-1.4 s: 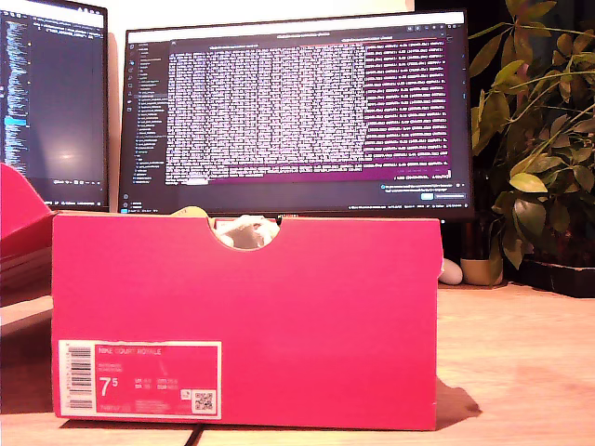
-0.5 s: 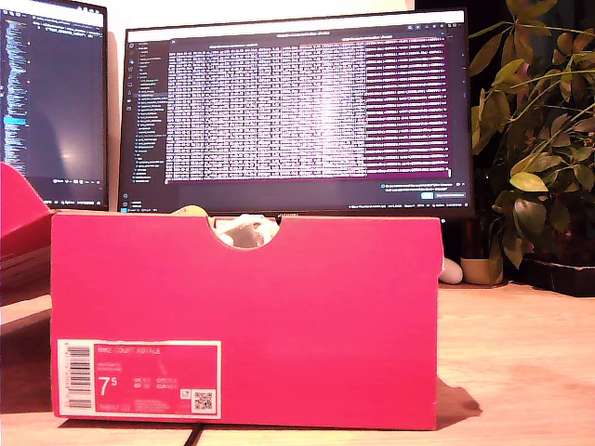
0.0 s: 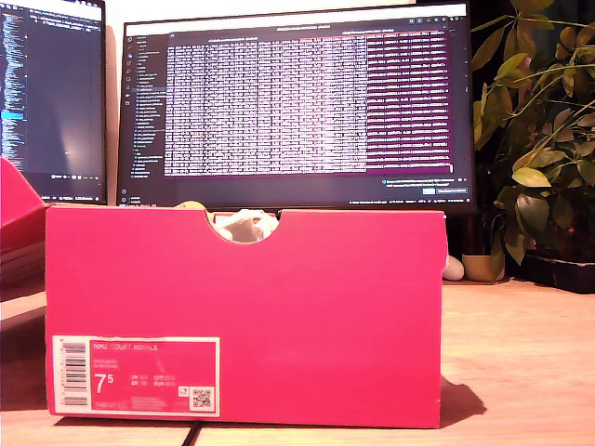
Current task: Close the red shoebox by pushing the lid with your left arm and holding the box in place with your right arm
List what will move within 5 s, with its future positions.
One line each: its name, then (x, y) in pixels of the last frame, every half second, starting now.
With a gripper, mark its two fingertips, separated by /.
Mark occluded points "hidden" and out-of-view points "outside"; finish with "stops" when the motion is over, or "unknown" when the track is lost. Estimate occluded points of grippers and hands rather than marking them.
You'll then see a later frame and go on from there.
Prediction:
red shoebox lid: (17, 229) (17, 229) (17, 229) (17, 229) (17, 229) (17, 229) (17, 224) (18, 200) (26, 166) (52, 127) (106, 112)
right gripper: outside outside (540, 192)/(545, 196) (501, 217)/(506, 220) (454, 248)/(459, 251) (429, 269)/(435, 272) (427, 279)/(432, 281) (427, 282)/(433, 283) (426, 281)/(432, 283) (424, 280)/(430, 282) (433, 233)/(439, 236)

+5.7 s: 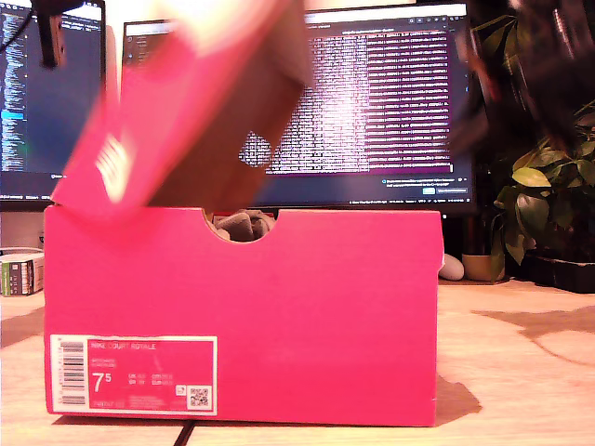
red shoebox lid: (191, 100) (212, 151) (234, 203) (251, 244) (251, 244) (251, 244) (251, 244) (251, 244) (251, 246) stops
left gripper: outside outside outside (117, 82)/(121, 75) outside (18, 22)/(20, 18) outside outside outside outside outside
right gripper: (449, 151)/(455, 156) (420, 170)/(426, 174) (391, 188)/(397, 191) (385, 184)/(391, 187) (437, 128)/(443, 132) outside outside outside outside outside outside

